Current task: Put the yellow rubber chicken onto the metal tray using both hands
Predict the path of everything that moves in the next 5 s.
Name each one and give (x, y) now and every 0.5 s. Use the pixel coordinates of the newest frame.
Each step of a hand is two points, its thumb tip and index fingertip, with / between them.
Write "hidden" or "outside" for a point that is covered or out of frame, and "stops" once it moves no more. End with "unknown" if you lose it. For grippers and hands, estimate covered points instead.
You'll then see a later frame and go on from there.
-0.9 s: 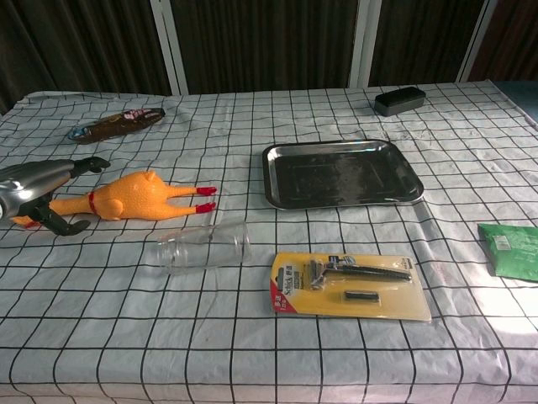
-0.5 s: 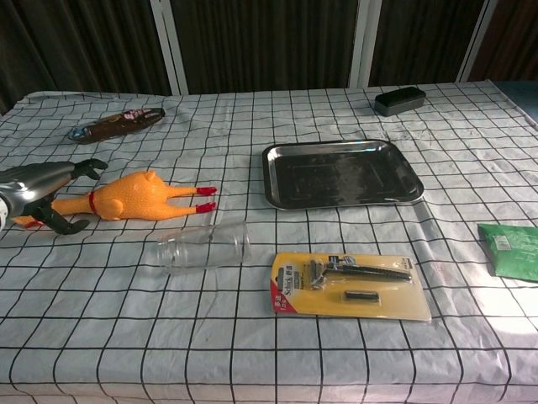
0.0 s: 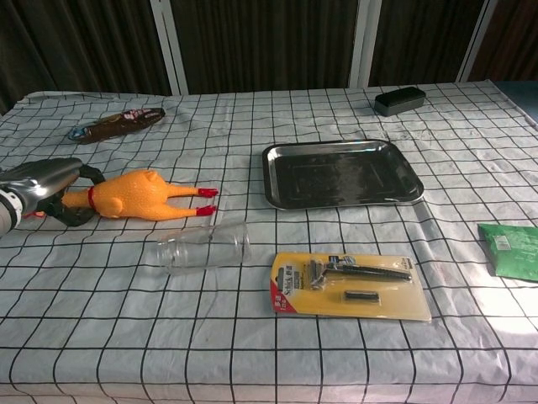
yellow rubber chicken: (125, 197) (141, 167) (162, 166) (183, 162) (195, 154) (196, 148) (198, 147) (200, 156) (198, 159) (194, 147) (197, 150)
left robot hand: (92, 212)/(103, 183) (105, 180)/(116, 151) (123, 179)/(136, 146) (143, 175)/(155, 141) (156, 169)/(167, 133) (158, 167)/(168, 130) (158, 173)/(166, 135) (154, 177)/(162, 140) stops
right robot hand: outside outside outside (371, 146)/(334, 43) (248, 183)/(225, 103) (217, 180)/(206, 113) (215, 175)/(207, 112) (226, 192)/(203, 105) (223, 197)/(198, 102) (213, 169)/(202, 111) (222, 174)/(210, 111)

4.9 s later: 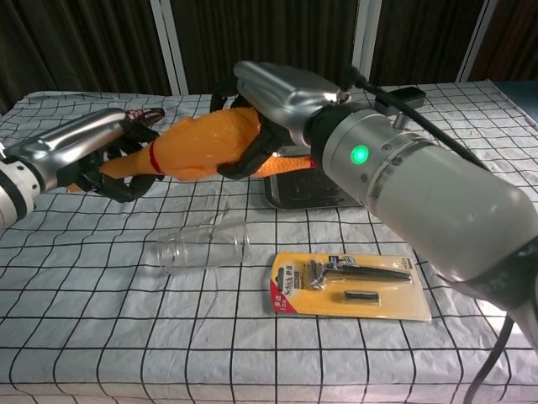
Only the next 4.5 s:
yellow rubber chicken: (197, 147) (199, 162) (200, 149) (214, 134) (289, 108) (357, 132) (369, 157) (371, 160) stops
left robot hand: (155, 176)/(159, 139) (150, 178)/(159, 145) (148, 167)/(163, 129) (135, 154)/(154, 103) (69, 131)/(77, 40) (34, 132)/(35, 48) (35, 141)/(38, 60) outside outside outside
right robot hand: (219, 169)/(211, 112) (235, 194)/(208, 109) (222, 175)/(207, 106) (226, 154)/(220, 99) (303, 128)/(297, 74) (367, 148)/(364, 105) (381, 174)/(370, 116) (411, 161)/(396, 92) (433, 147)/(416, 74) outside

